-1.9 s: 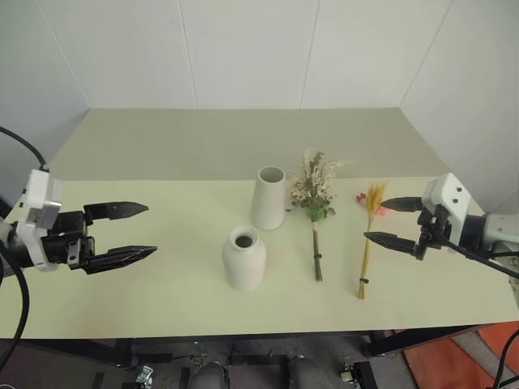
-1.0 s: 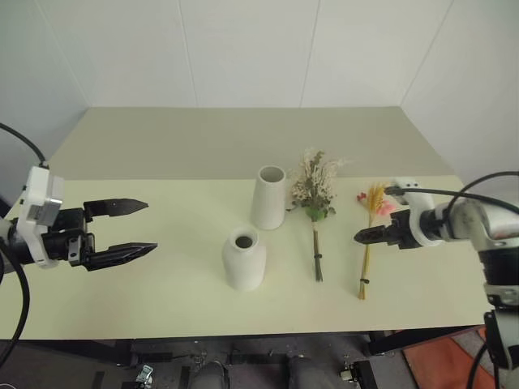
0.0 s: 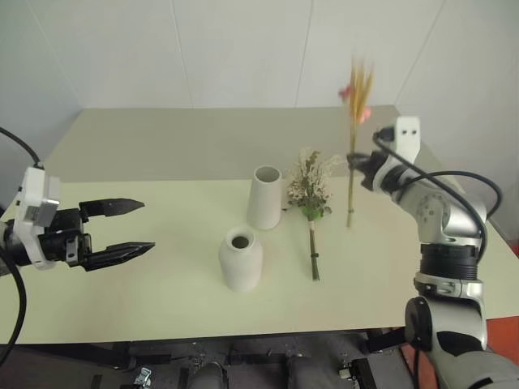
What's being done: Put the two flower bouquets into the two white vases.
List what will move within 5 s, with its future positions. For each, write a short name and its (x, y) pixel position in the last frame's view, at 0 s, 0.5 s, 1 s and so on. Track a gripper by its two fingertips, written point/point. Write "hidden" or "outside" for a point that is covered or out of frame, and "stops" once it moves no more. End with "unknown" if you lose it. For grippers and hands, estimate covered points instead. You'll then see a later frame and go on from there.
yellow wheat bouquet with pink flowers: (354, 135) (307, 53) (278, 72) (247, 91) (239, 95) (240, 95) (237, 95) stops
white flower and eucalyptus bouquet: (311, 204) (311, 204) (311, 204) (311, 204) (311, 203) (309, 197) (352, 147) (292, 87) (238, 82) (212, 94) (199, 120)
left gripper: (145, 205)/(156, 244) (144, 201)/(155, 241) (145, 204)/(155, 243) (146, 204)/(156, 243) (145, 204)/(155, 244) (145, 207)/(155, 247) (145, 205)/(154, 245) (152, 200)/(159, 239) stops
right gripper: (349, 156)/(347, 158) (298, 70)/(294, 72) (283, 102)/(277, 108) (311, 152)/(289, 168) (323, 210)/(305, 224) (306, 216)/(299, 222) (340, 176)/(337, 179) (281, 130)/(277, 132) (232, 132)/(226, 134) (212, 147)/(205, 153) (224, 171)/(209, 190)

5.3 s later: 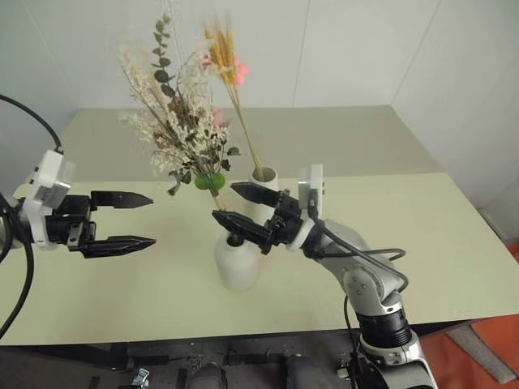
yellow wheat bouquet with pink flowers: (235, 96) (236, 96) (238, 95) (242, 95) (241, 95) (241, 95) (244, 95) (249, 94) (244, 94) (241, 95) (248, 94)
white flower and eucalyptus bouquet: (191, 136) (200, 134) (203, 134) (200, 133) (224, 134) (249, 135) (265, 136) (270, 136) (273, 145) (268, 174) (270, 173)
left gripper: (153, 202)/(157, 241) (165, 201)/(166, 239) (175, 202)/(176, 240) (178, 202)/(180, 241) (203, 192)/(204, 232) (229, 181)/(227, 222) (246, 181)/(242, 221) (252, 193)/(246, 229) (253, 190)/(248, 225) (224, 188)/(217, 223) (215, 149)/(223, 174)
right gripper: (230, 186)/(212, 212) (258, 182)/(244, 206) (254, 185)/(245, 205) (222, 186)/(214, 207) (248, 190)/(240, 211) (273, 194)/(267, 215) (291, 196)/(285, 218) (297, 196)/(290, 219) (300, 197)/(292, 218) (302, 194)/(294, 215) (309, 183)/(300, 202)

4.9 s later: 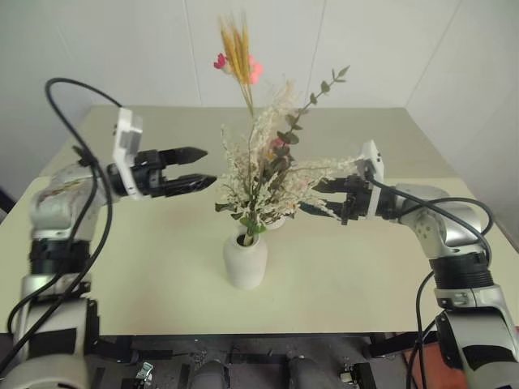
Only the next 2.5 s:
yellow wheat bouquet with pink flowers: (248, 94) (250, 93) (257, 113) (263, 132) stops
left gripper: (208, 152)/(217, 178) (243, 135)/(247, 156) (248, 133)/(253, 154) (236, 141)/(243, 164) (186, 181)/(194, 214) (147, 216)/(157, 256)
right gripper: (305, 186)/(297, 204) (324, 173)/(314, 194) (333, 174)/(320, 195) (343, 178)/(328, 199) (362, 185)/(347, 208) (379, 188)/(363, 213)

